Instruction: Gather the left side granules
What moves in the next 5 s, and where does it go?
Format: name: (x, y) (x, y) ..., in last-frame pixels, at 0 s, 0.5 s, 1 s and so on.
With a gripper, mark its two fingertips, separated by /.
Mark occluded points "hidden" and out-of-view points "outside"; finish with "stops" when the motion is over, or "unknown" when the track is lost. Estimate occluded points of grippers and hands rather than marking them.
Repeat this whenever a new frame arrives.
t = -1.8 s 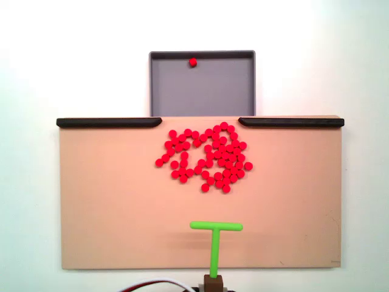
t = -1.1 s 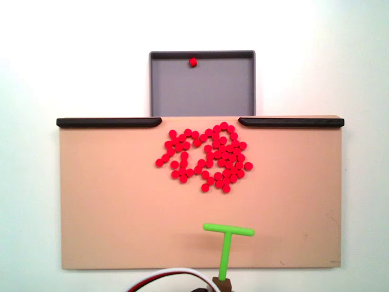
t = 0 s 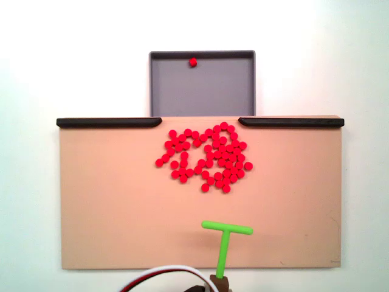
green T-shaped pusher: (224, 254) (217, 254) (211, 255) (206, 257) (178, 239) (145, 217) (129, 195) (123, 177) (123, 180) (121, 176) (119, 170)
black robot gripper: (204, 288)/(233, 291) (198, 287)/(226, 291) (187, 285)/(213, 291) (176, 283)/(200, 291) (144, 254)/(162, 269) (107, 218)/(118, 241) (91, 192)/(100, 216) (87, 171)/(93, 196) (88, 171)/(91, 195) (88, 166)/(89, 190) (86, 159)/(87, 184)

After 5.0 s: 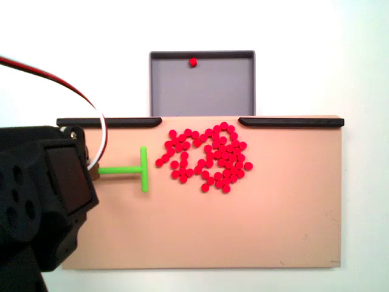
green T-shaped pusher: (119, 170) (118, 174) (119, 173) (122, 171) (125, 172) (130, 169) (140, 167) (153, 164) (161, 162) (155, 164) (124, 174)
black robot gripper: (86, 159)/(87, 184) (86, 163)/(87, 187) (88, 162)/(90, 187) (92, 161)/(94, 185) (95, 161)/(97, 185) (101, 159)/(104, 183) (114, 157)/(116, 180) (129, 154)/(131, 177) (139, 152)/(141, 175) (132, 153)/(133, 177) (91, 166)/(95, 191)

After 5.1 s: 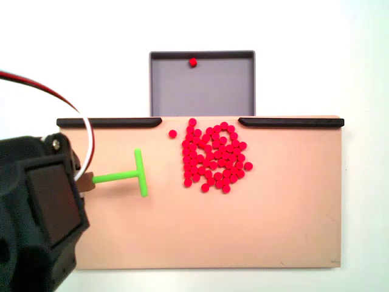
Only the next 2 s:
green T-shaped pusher: (114, 177) (145, 250) (194, 246) (204, 236) (214, 226)
black robot gripper: (78, 170)/(83, 196) (106, 271)/(128, 291) (167, 284)/(197, 291) (182, 271)/(212, 278) (196, 259)/(227, 263)

